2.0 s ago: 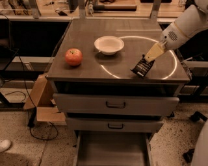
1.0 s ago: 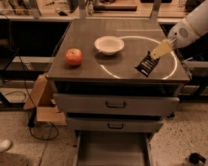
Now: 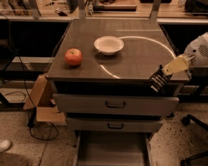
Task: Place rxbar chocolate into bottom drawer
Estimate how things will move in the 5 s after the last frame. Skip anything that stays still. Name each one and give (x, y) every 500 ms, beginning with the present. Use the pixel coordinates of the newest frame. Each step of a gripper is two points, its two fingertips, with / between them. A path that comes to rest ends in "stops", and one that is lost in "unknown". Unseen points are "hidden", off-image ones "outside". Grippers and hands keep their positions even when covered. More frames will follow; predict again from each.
black RXBAR chocolate bar: (160, 79) (161, 86) (162, 93) (154, 111) (151, 120) (144, 129) (137, 138) (132, 146) (128, 150) (123, 155) (114, 160)
robot gripper with yellow fingers: (164, 74)/(163, 71) (166, 80)/(165, 77) (168, 87)/(166, 83) (162, 106)/(160, 103) (158, 115)/(156, 112) (151, 124)/(149, 121) (143, 133)/(142, 130) (137, 141)/(136, 138) (133, 146)/(131, 143) (128, 150)/(126, 147) (118, 156)/(117, 153)

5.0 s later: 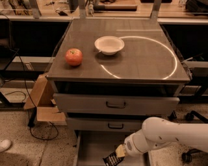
black RXBAR chocolate bar: (114, 160) (112, 161) (108, 160) (106, 157) (104, 156) (102, 156) (103, 157) (105, 157) (105, 158) (102, 161) (101, 163)
robot gripper with yellow fingers: (118, 156)/(117, 153) (116, 157)/(115, 154) (112, 157)/(111, 154) (110, 154)/(110, 152) (108, 153)/(107, 150) (106, 153)/(105, 151) (107, 154)/(107, 152) (109, 155)/(108, 153) (109, 156)/(108, 153) (106, 160)/(106, 157) (105, 162)/(104, 160)

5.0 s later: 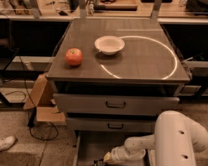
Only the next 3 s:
robot gripper with yellow fingers: (105, 162)/(104, 160) (104, 162)/(104, 160) (104, 163)/(103, 161) (104, 163)/(103, 161) (104, 164)/(103, 161) (110, 165)/(98, 158) (114, 165)/(96, 155)

